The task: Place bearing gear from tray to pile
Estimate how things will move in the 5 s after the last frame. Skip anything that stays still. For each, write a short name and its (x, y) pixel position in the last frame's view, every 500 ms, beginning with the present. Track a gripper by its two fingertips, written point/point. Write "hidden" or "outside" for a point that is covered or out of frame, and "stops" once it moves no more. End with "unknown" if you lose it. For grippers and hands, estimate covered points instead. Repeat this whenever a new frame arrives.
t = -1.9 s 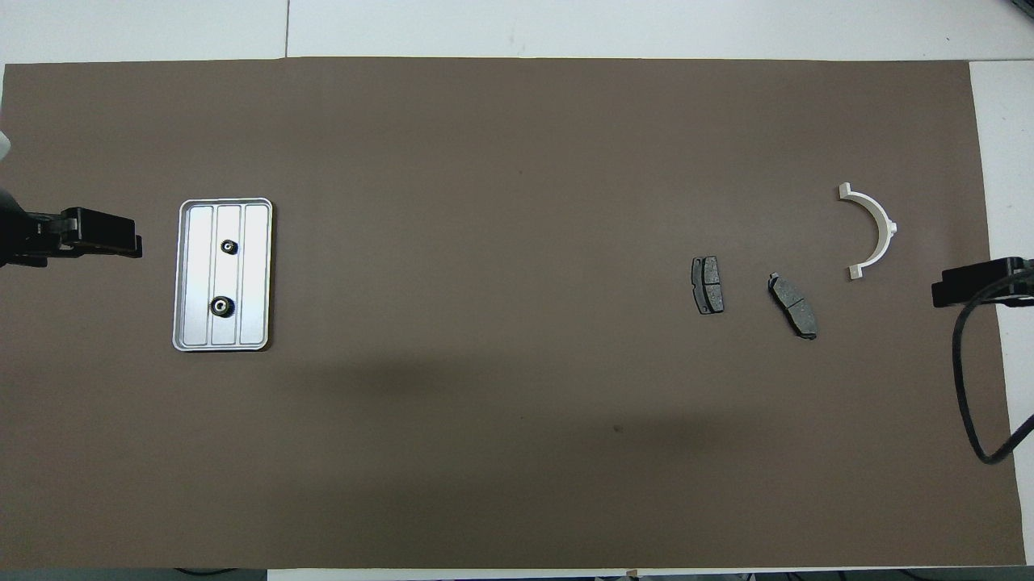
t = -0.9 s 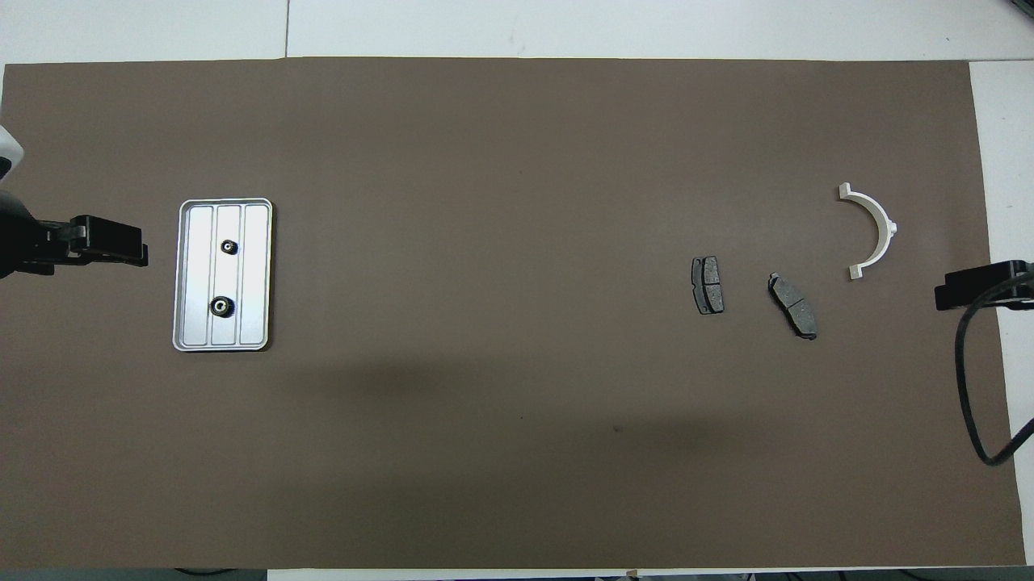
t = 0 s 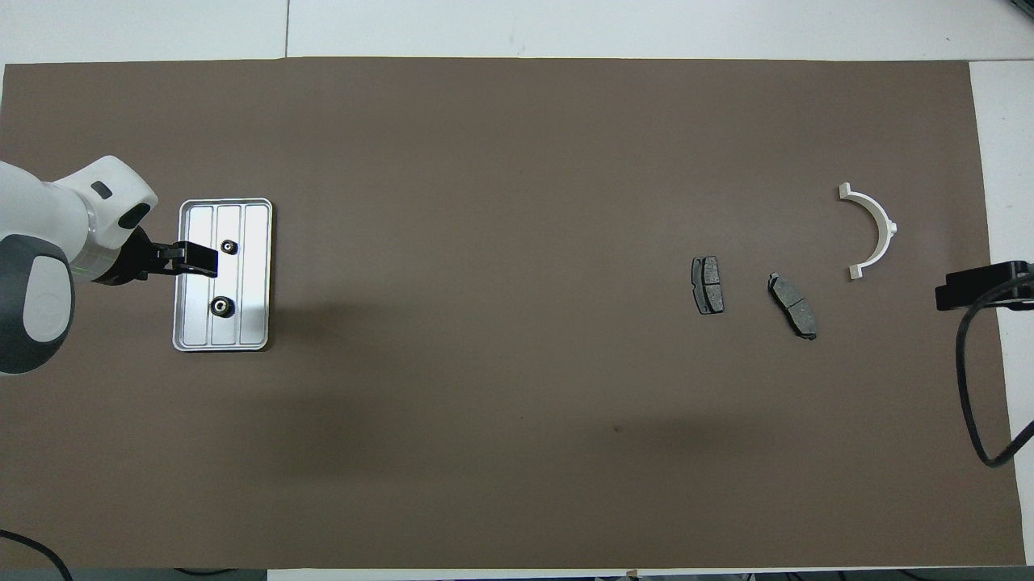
larger black bearing gear: (221, 307) (221, 307) (221, 307) (221, 307) (221, 307) (224, 303) (244, 271) (254, 255) hidden hidden hidden
robot's left gripper: (209, 267)/(143, 270) (223, 287)/(168, 291) (241, 290)/(193, 293) (231, 295)/(185, 298) (237, 297)/(191, 301) (234, 301)/(199, 303) (228, 292)/(208, 294) (320, 234)/(299, 243) (481, 255)/(462, 266) (500, 272)/(483, 282) (502, 265)/(485, 275)

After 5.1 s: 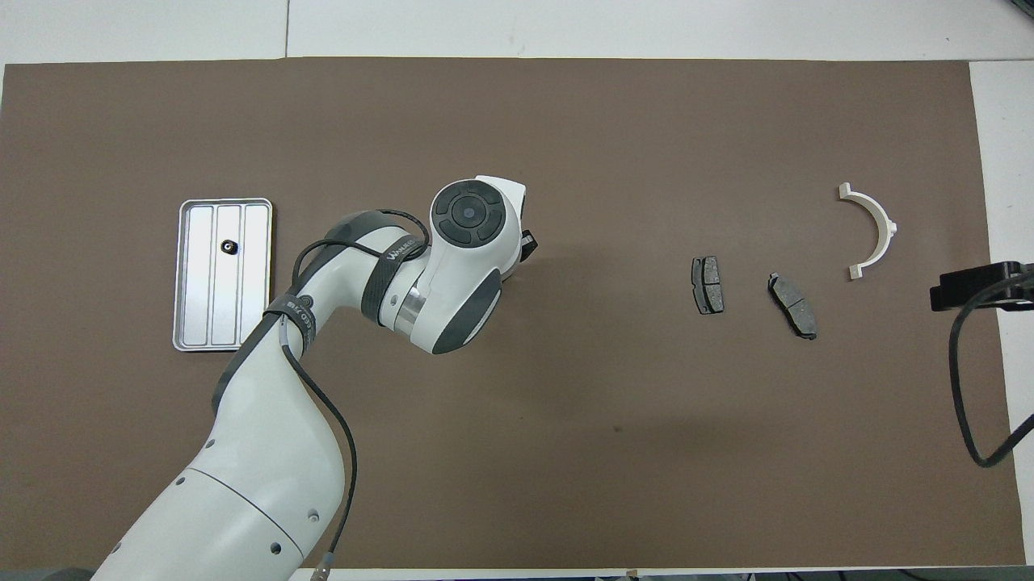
robot's left gripper: (502, 265)/(485, 275) (501, 265)/(484, 276) (503, 248)/(457, 276) (396, 220)/(339, 241) (267, 214)/(205, 221) (235, 226)/(192, 227) (244, 245)/(208, 246) (243, 244)/(208, 245) (239, 244)/(215, 245) (235, 244)/(221, 245) (222, 242)/(207, 242)
robot's right gripper: outside/(940, 298) outside/(939, 299) (1020, 301)/(920, 301) (910, 305)/(815, 296) (750, 295)/(671, 283) (626, 292)/(560, 278) (560, 294)/(502, 283) (532, 280)/(479, 266) stops

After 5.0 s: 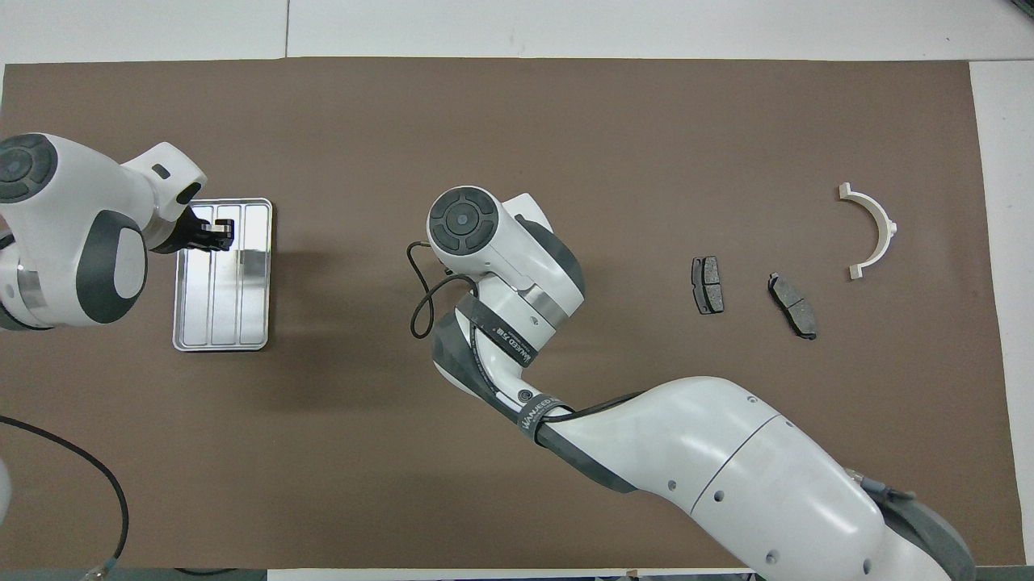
smaller black bearing gear: (221, 244) (192, 242) (173, 247) (149, 242) (140, 242) (132, 243) (134, 244) (158, 242) (296, 248) hidden hidden
robot's left gripper: (221, 242)/(207, 242) (191, 241)/(174, 243) (168, 243)/(151, 245) (142, 237)/(124, 240) (137, 237)/(119, 239) (126, 238)/(106, 241) (125, 238)/(106, 240) (173, 236)/(154, 239) (287, 246)/(269, 252) (432, 278)/(418, 285) (470, 277)/(457, 284)
robot's right gripper: (526, 276)/(474, 264) (525, 277)/(474, 266) (520, 277)/(477, 265) (513, 275)/(480, 266) (508, 273)/(488, 268) (540, 259)/(519, 253) (604, 211)/(582, 207) (714, 187)/(691, 184) (747, 199)/(725, 198) (747, 218)/(725, 218) (747, 219)/(726, 218)

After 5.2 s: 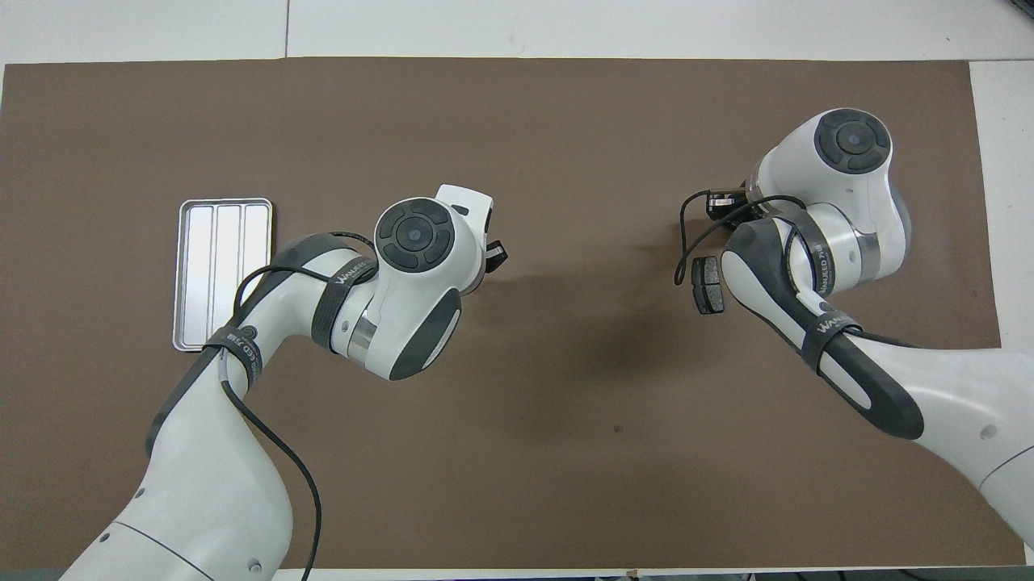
robot's left gripper: (473, 269)/(460, 276) (473, 265)/(461, 272) (485, 266)/(473, 273) (484, 261)/(452, 279) (341, 212)/(278, 247) (161, 240)/(79, 271) (114, 257)/(28, 277) (124, 264)/(38, 283) stops
robot's right gripper: (749, 218)/(728, 217) (749, 218)/(728, 218) (767, 218)/(712, 215) (774, 216)/(716, 214) (736, 227)/(676, 219) (632, 252)/(575, 231) (552, 268)/(502, 239) (529, 269)/(478, 246) (510, 281)/(457, 264) (515, 285)/(463, 271) (510, 283)/(467, 271)

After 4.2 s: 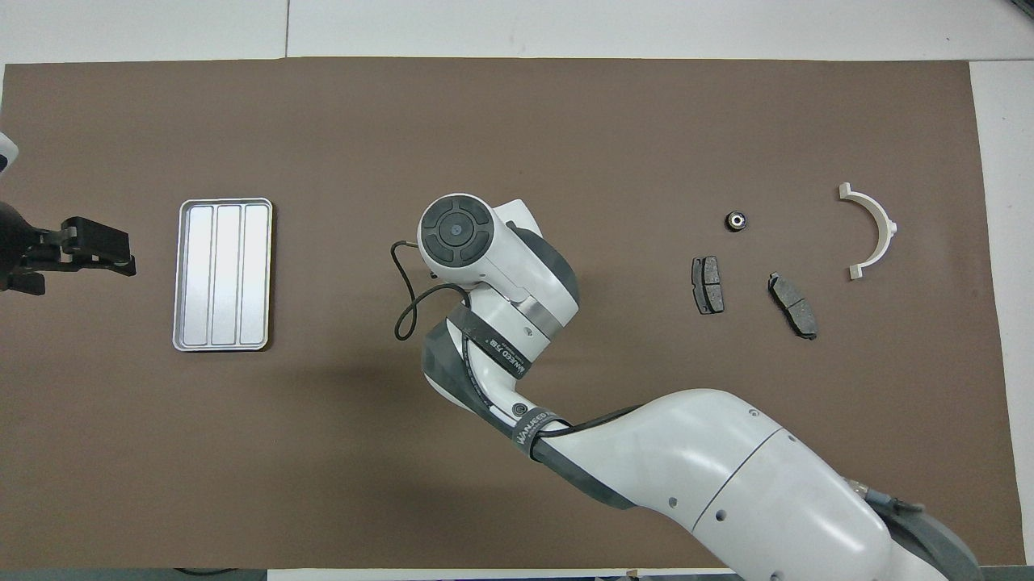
robot's right gripper: (510, 279)/(457, 264) (513, 284)/(465, 272) (505, 281)/(470, 272) (497, 277)/(483, 274) (499, 276)/(486, 272) (570, 229)/(555, 226) (681, 188)/(665, 188) (767, 185)/(751, 187) (789, 191)/(775, 194) (794, 200)/(780, 203) (796, 204)/(774, 207)

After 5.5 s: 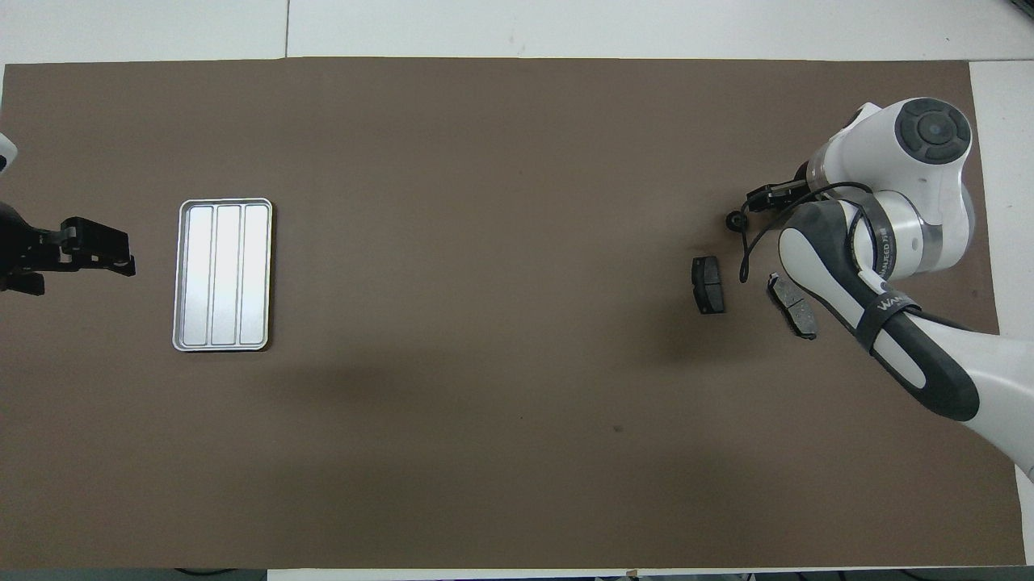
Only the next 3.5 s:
robot's right gripper: (817, 195)/(761, 204) (845, 176)/(782, 186) (894, 176)/(818, 182) (989, 230)/(897, 228) (1017, 244)/(929, 244) (994, 251)/(906, 258) (993, 253)/(905, 260) (998, 245)/(909, 252)

